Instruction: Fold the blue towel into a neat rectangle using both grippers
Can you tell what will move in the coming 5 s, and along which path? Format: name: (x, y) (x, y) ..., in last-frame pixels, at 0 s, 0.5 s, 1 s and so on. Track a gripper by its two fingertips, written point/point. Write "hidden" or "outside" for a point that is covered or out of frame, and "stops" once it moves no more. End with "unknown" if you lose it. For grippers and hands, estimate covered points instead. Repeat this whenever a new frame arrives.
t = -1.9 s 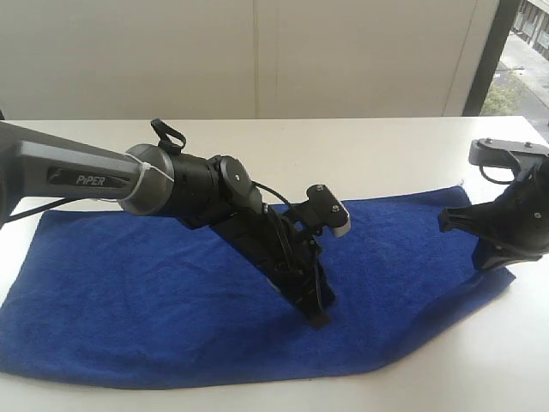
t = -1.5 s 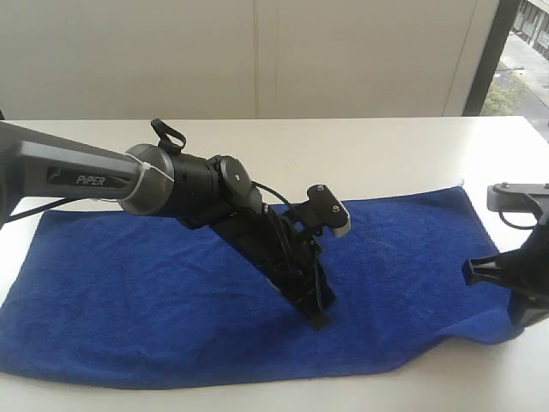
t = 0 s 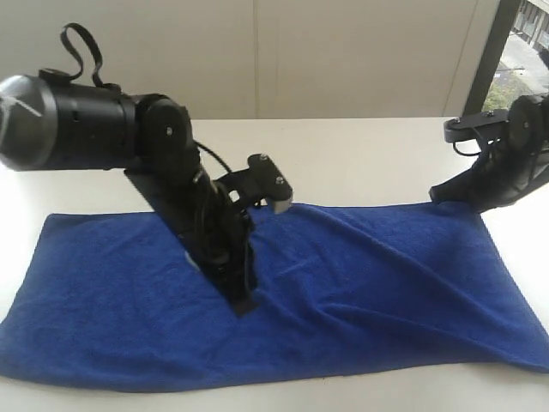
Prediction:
robot's left gripper: (256, 285)/(257, 288) (154, 345)/(155, 348) (159, 339)/(161, 342) (84, 289)/(86, 292) (28, 290)/(32, 289) (17, 218)/(21, 217) (146, 267)/(148, 270) (29, 265)/(32, 265) outside outside outside
robot's right gripper: (471, 211)/(471, 211) (456, 203)/(456, 203) (457, 196)/(457, 196) (428, 131)/(429, 131) (234, 243)/(234, 243) (184, 254)/(185, 253) (188, 254)/(188, 254) (192, 256)/(192, 256) (177, 298)/(177, 298) (36, 407)/(50, 355) (32, 399)/(44, 367)

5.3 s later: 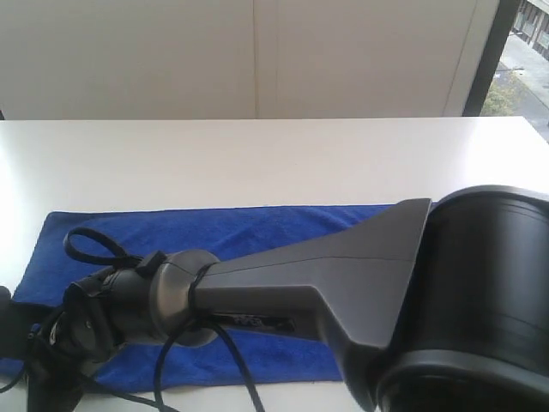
blue towel: (268, 295) (278, 293) (288, 291) (290, 290) (290, 290) (290, 290) (290, 290) (290, 290) (290, 290) (290, 290) (280, 291)
robot's left gripper: outside outside outside (1, 256)/(15, 244) (79, 238)/(95, 231) (58, 271)/(78, 266) (76, 248)/(94, 245) (77, 265)/(103, 260) (95, 259)/(106, 256) (91, 265)/(94, 264) (25, 316)/(29, 316)
robot's right gripper: (43, 379)/(43, 378) (84, 296)/(85, 295) (99, 306)/(122, 270) (186, 238)/(206, 210) (311, 237)/(326, 220) (314, 236)/(330, 219) (309, 249)/(325, 234) (305, 251)/(321, 236) (302, 250)/(318, 235) stops

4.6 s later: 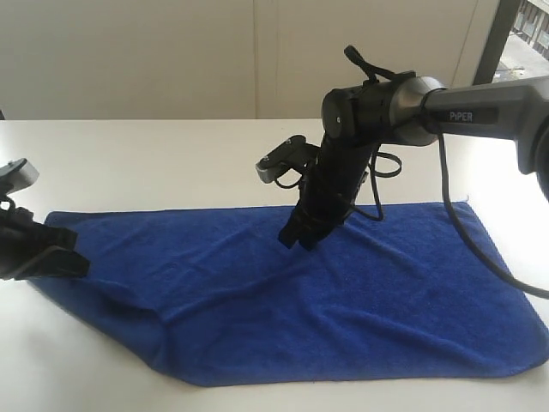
blue towel: (290, 290) (278, 292) (269, 299) (262, 306) (262, 306) (263, 303) (264, 300) stops
robot's left gripper: (81, 272)/(84, 271) (12, 335)/(17, 335) outside outside (30, 242)/(33, 242) (46, 246)/(49, 246) (63, 235)/(65, 236) (62, 235)/(65, 235) (58, 207)/(61, 208) (24, 334)/(26, 336) outside
robot's right gripper: (301, 248)/(317, 233) (300, 247)/(316, 232) (298, 247)/(315, 232) (297, 245)/(313, 231) (375, 178)/(377, 177) (418, 196)/(418, 196) (434, 211)/(434, 211) (439, 207)/(439, 207) (458, 177)/(458, 177) (496, 305)/(496, 304) (493, 333)/(494, 333)

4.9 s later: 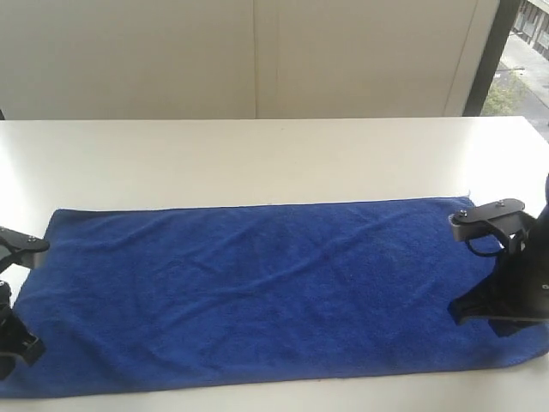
robot's left gripper: (4, 367)/(7, 368) outside outside (1, 367)/(4, 369) outside (7, 355)/(10, 356) outside outside (17, 212)/(21, 212) outside outside
robot's right gripper: (493, 327)/(493, 327) (511, 340)/(511, 340) (513, 341)/(513, 341) (512, 339)/(512, 339) (512, 338)/(512, 338) (508, 333)/(508, 333) (509, 335)/(509, 335) (511, 337)/(511, 337) (500, 250)/(500, 250) (474, 271)/(474, 271) (493, 275)/(493, 275)

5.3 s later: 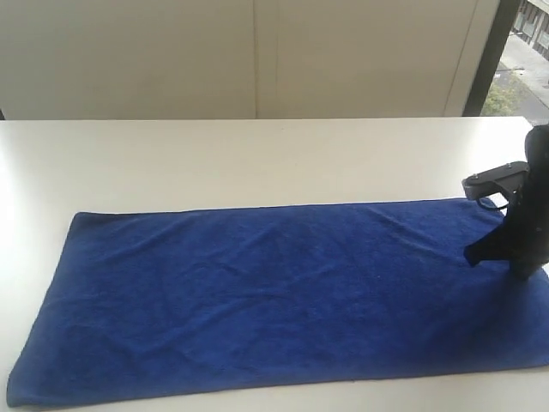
blue towel: (286, 298) (309, 299) (317, 300) (317, 300) (317, 300) (317, 300) (319, 300) (322, 300) (322, 300) (307, 302) (269, 300)
robot's right gripper: (516, 279)/(516, 279) outside outside outside outside outside outside outside outside (457, 249)/(458, 249) (355, 208)/(357, 208)

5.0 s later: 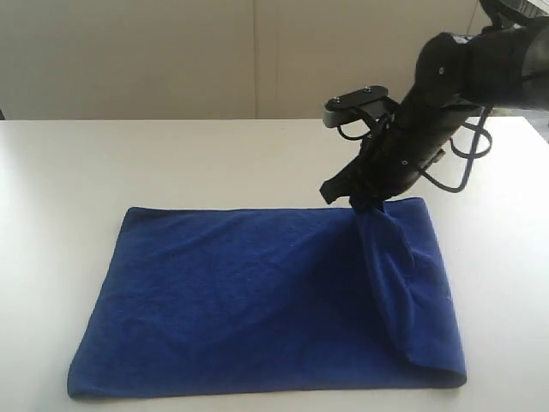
blue towel: (269, 300) (253, 300) (227, 300) (209, 301) (206, 301) (204, 302) (204, 302) (214, 299) (248, 284) (281, 270) (282, 276)
robot's left gripper: outside outside outside outside outside outside outside/(1, 237) (103, 262)/(105, 262) (141, 236)/(143, 237) (161, 186)/(163, 187) (160, 204)/(162, 205)
robot's right gripper: (355, 208)/(357, 208) (278, 210)/(279, 209) (184, 212)/(185, 212) (123, 224)/(124, 223) (107, 263)/(123, 253) (180, 194)/(201, 168) (269, 195)/(269, 195) (292, 232)/(292, 232) (356, 221)/(356, 221) (312, 247)/(312, 247) (312, 306)/(312, 305)

